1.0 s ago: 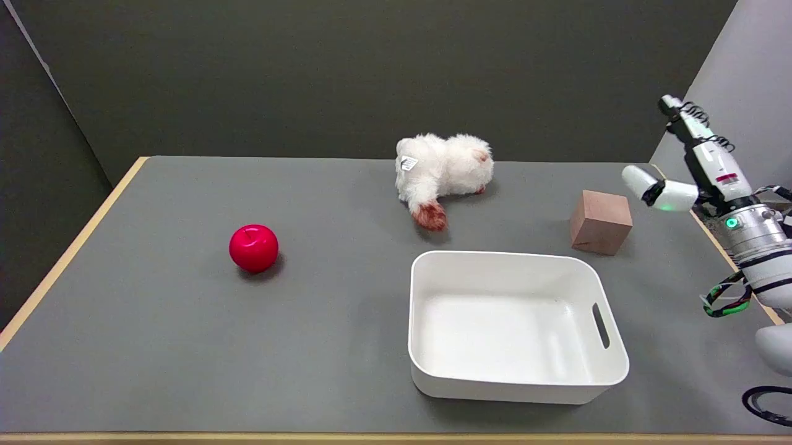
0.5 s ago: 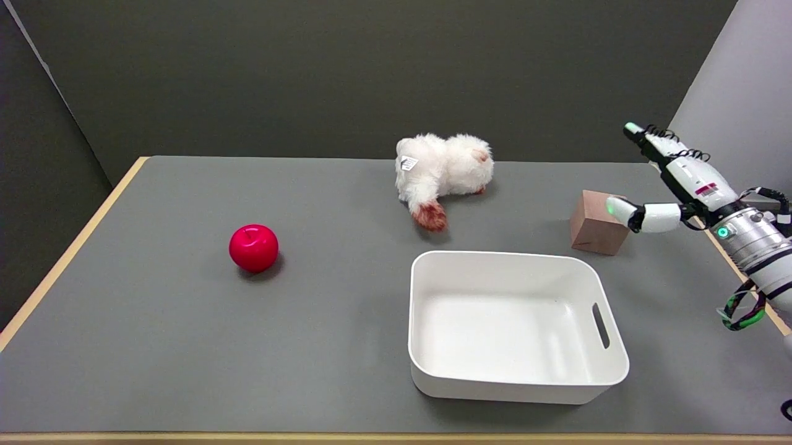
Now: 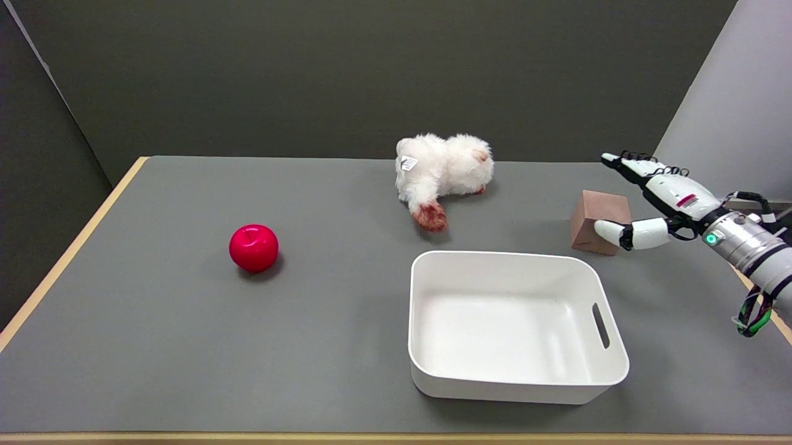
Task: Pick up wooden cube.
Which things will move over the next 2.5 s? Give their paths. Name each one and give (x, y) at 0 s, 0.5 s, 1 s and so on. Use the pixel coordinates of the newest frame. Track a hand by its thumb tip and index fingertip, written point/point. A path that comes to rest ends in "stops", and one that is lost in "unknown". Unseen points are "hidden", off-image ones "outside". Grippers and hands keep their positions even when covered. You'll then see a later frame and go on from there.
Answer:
white robot hand: (598, 226)/(604, 158) (594, 227)/(598, 166) (596, 229)/(604, 176) (593, 229)/(603, 180) (577, 229)/(592, 187) (566, 232)/(588, 189)

